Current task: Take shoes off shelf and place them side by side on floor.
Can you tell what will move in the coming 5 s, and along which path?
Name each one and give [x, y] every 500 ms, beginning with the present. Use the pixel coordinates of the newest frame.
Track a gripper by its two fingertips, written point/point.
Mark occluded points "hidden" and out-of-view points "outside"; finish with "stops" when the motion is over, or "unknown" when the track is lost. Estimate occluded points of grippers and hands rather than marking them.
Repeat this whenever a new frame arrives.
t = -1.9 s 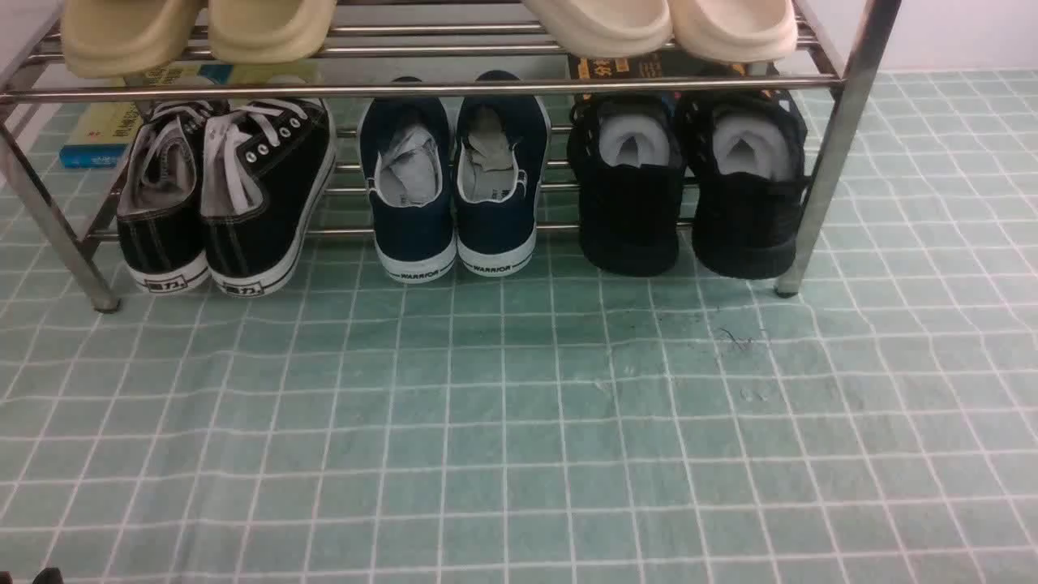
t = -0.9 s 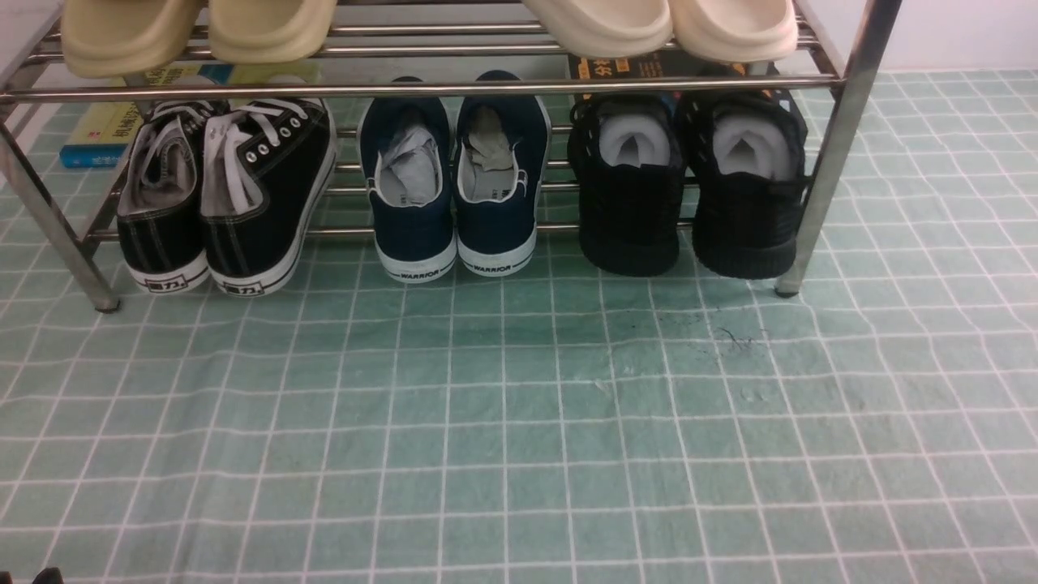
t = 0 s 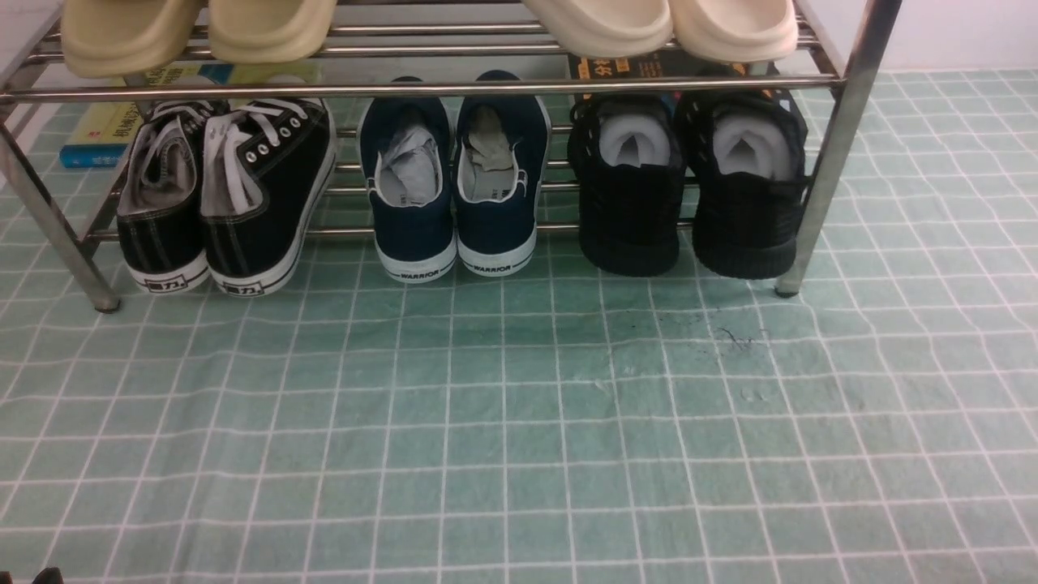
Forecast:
black knit sneaker: [628, 178] [628, 178] [628, 178] [628, 178] [628, 178] [627, 179] [625, 184] [624, 188] [654, 228] [687, 341] [629, 359]
robot's right gripper: outside [1033, 558]/outside outside [795, 472]/[796, 472] [625, 249]/[666, 231] [567, 183]/[625, 146] [577, 216]/[619, 186] [596, 207]/[598, 206] [586, 211]/[589, 210] [674, 398]/[677, 396] [584, 375]/[587, 373]

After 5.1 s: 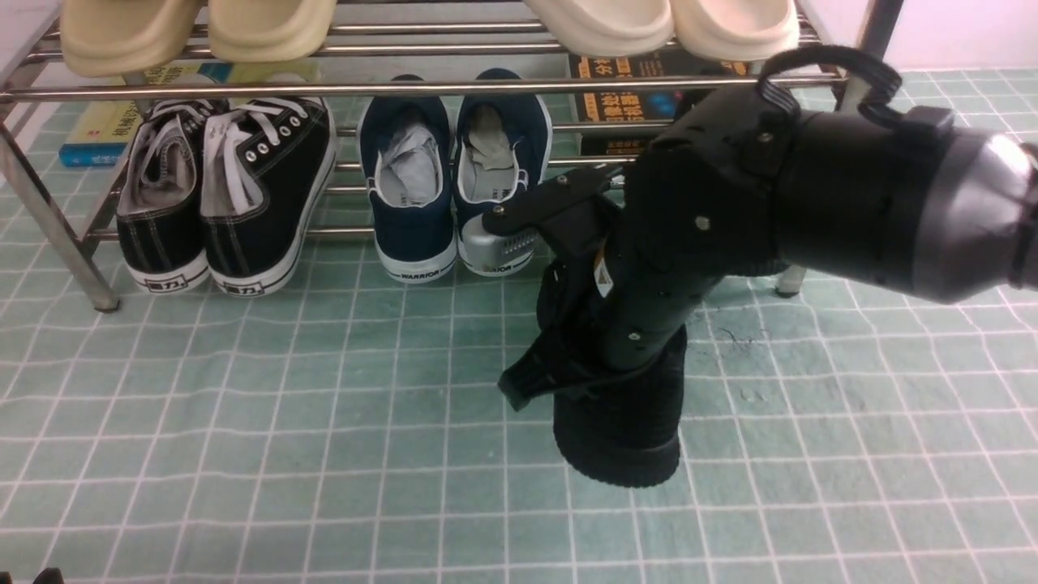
black knit sneaker: [613, 357] [591, 391] stops
black knit sneaker: [744, 178] [744, 178] [744, 178] [744, 178] [744, 178] [753, 238] [764, 312] [760, 337] [724, 383] [715, 394] [715, 394]
robot's right gripper: [572, 381]/[575, 379] [539, 396]/[556, 387] [562, 334]/[618, 297] [674, 176]/[732, 153] [679, 203]/[726, 186] [704, 199]/[706, 198] [709, 297]/[711, 296] [730, 332]/[733, 330] [669, 401]/[691, 390] [663, 361]/[687, 348] [898, 477]/[899, 475]

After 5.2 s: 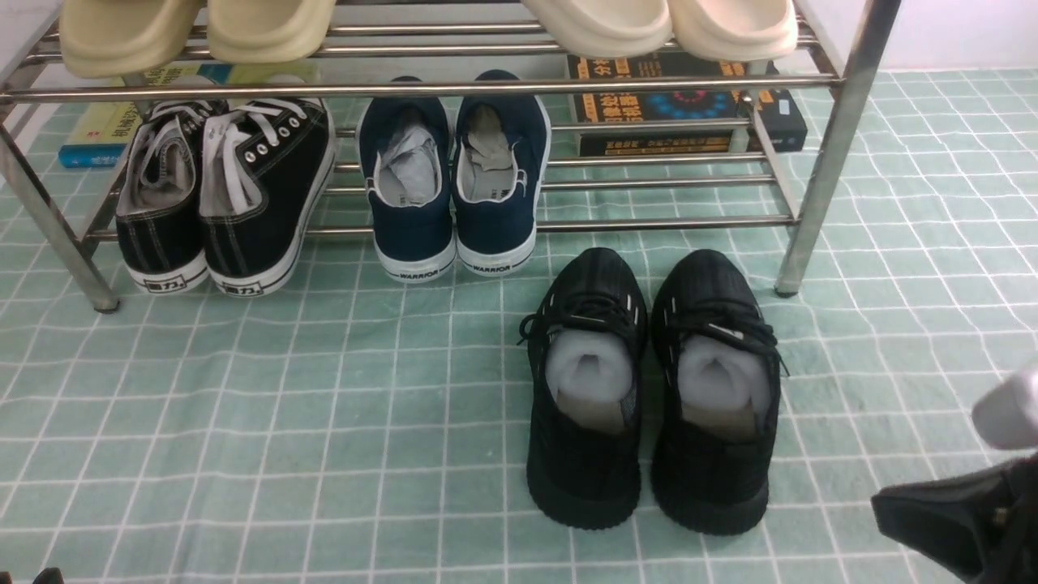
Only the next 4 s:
robot's right gripper: [877, 520]/[878, 519] [873, 518]/[875, 516] [873, 519]/[876, 517] [1023, 522]/[1029, 519] outside outside stops

